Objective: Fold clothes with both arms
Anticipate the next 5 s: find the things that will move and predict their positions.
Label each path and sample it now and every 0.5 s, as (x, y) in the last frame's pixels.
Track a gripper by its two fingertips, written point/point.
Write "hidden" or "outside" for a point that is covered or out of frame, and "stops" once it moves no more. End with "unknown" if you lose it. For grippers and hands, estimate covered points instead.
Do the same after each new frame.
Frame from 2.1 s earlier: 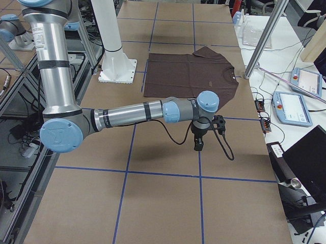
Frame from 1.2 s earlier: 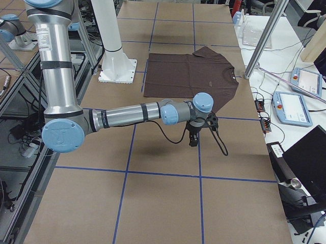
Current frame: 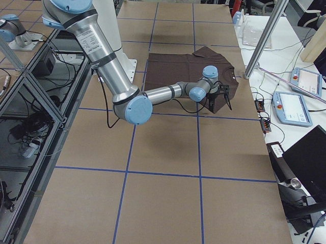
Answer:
robot's left gripper: outside/(184, 1) outside/(184, 1) outside/(183, 1) outside/(183, 1) outside/(183, 1) outside/(183, 1) outside/(183, 1) outside/(184, 1) outside (196, 9)/(195, 11) (199, 29)/(200, 32)
robot's right gripper: (213, 101)/(212, 111) (214, 105)/(213, 113) (214, 108)/(213, 114) (214, 108)/(213, 114) (215, 109)/(214, 114) (214, 111)/(214, 112) (213, 97)/(213, 97) (212, 87)/(212, 87) (214, 80)/(212, 84) (214, 77)/(211, 87) (209, 82)/(205, 93)

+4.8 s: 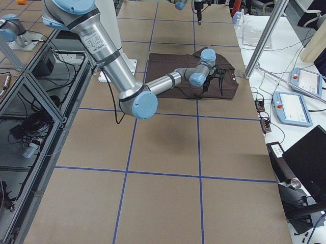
robot's left gripper: (198, 23)/(198, 26) (200, 37)/(202, 41) (202, 44)/(204, 49) (202, 46)/(204, 51) (203, 47)/(205, 51) (205, 47)/(206, 51) (207, 49)/(207, 50) (207, 51)/(207, 51) (208, 59)/(208, 59) (208, 59)/(210, 61) (203, 56)/(205, 58)
robot's right gripper: (210, 80)/(206, 90) (206, 87)/(203, 99) (205, 90)/(202, 102) (205, 90)/(202, 102) (206, 90)/(203, 102) (206, 89)/(203, 101) (206, 88)/(203, 100) (206, 88)/(203, 100) (205, 90)/(203, 101) (203, 88)/(201, 99) (193, 81)/(190, 93)

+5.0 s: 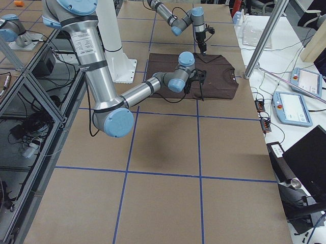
robot's left gripper: (203, 56)/(205, 58) (191, 48)/(192, 50) (188, 46)/(190, 47) (188, 46)/(190, 47) (188, 47)/(190, 48) (188, 47)/(190, 48) (188, 47)/(190, 48) (177, 51)/(179, 52) (156, 55)/(158, 58) (151, 52)/(153, 56) (149, 52)/(151, 56)
robot's right gripper: (194, 81)/(191, 93) (170, 79)/(165, 89) (156, 85)/(150, 93) (151, 87)/(144, 94) (149, 90)/(143, 97) (148, 92)/(143, 97) (145, 95)/(145, 95) (144, 88)/(144, 88) stops

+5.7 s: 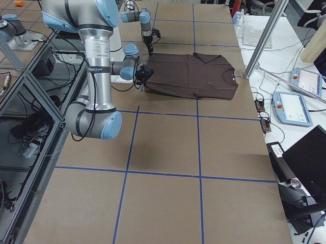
dark brown T-shirt: (191, 76) (189, 75) (185, 74) (180, 72) (185, 73) (192, 73) (196, 73) (198, 73) stops
robot's left gripper: (149, 53)/(151, 56) (149, 54)/(149, 54) (141, 50)/(141, 50) (141, 43)/(141, 43) (161, 40)/(161, 40) (178, 43)/(178, 43) (190, 45)/(190, 45) (197, 45)/(197, 45) (201, 46)/(201, 46) stops
robot's right gripper: (145, 85)/(144, 86) (145, 85)/(145, 85) (139, 83)/(139, 83) (140, 79)/(140, 79) (168, 79)/(168, 80) (190, 86)/(190, 86) (203, 88)/(203, 88) (209, 90)/(209, 91) (213, 89)/(213, 89) (216, 88)/(216, 88) (217, 86)/(215, 89)

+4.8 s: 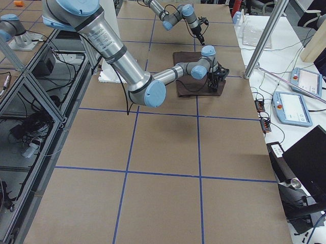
dark brown T-shirt: (199, 74) (199, 74) (199, 74) (199, 74) (199, 74) (198, 74) (193, 76) (170, 84) (159, 88) stops
robot's left gripper: (202, 45)/(203, 46) (201, 43)/(203, 45) (201, 42)/(203, 45) (201, 42)/(203, 44) (201, 42)/(203, 44) (201, 42)/(203, 44) (201, 42)/(204, 44) (201, 41)/(203, 43) (200, 41)/(202, 42) (184, 49)/(186, 50) (167, 57)/(170, 58)
robot's right gripper: (217, 88)/(216, 89) (212, 80)/(207, 88) (192, 82)/(186, 91) (186, 88)/(181, 96) (184, 90)/(179, 96) (181, 93)/(181, 94) (177, 92)/(176, 92) (145, 85)/(145, 86) (121, 83)/(119, 86) (145, 75)/(138, 85) (165, 72)/(158, 82)

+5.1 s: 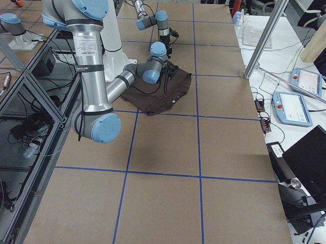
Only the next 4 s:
dark brown T-shirt: (157, 88) (157, 88) (157, 88) (157, 88) (158, 88) (158, 87) (165, 85) (174, 81) (183, 77)
robot's left gripper: (166, 57)/(169, 59) (162, 59)/(165, 61) (160, 60)/(163, 62) (158, 61)/(161, 63) (159, 62)/(160, 62) (160, 59)/(160, 59) (173, 52)/(173, 52) (197, 53)/(197, 53) (205, 57)/(205, 57)

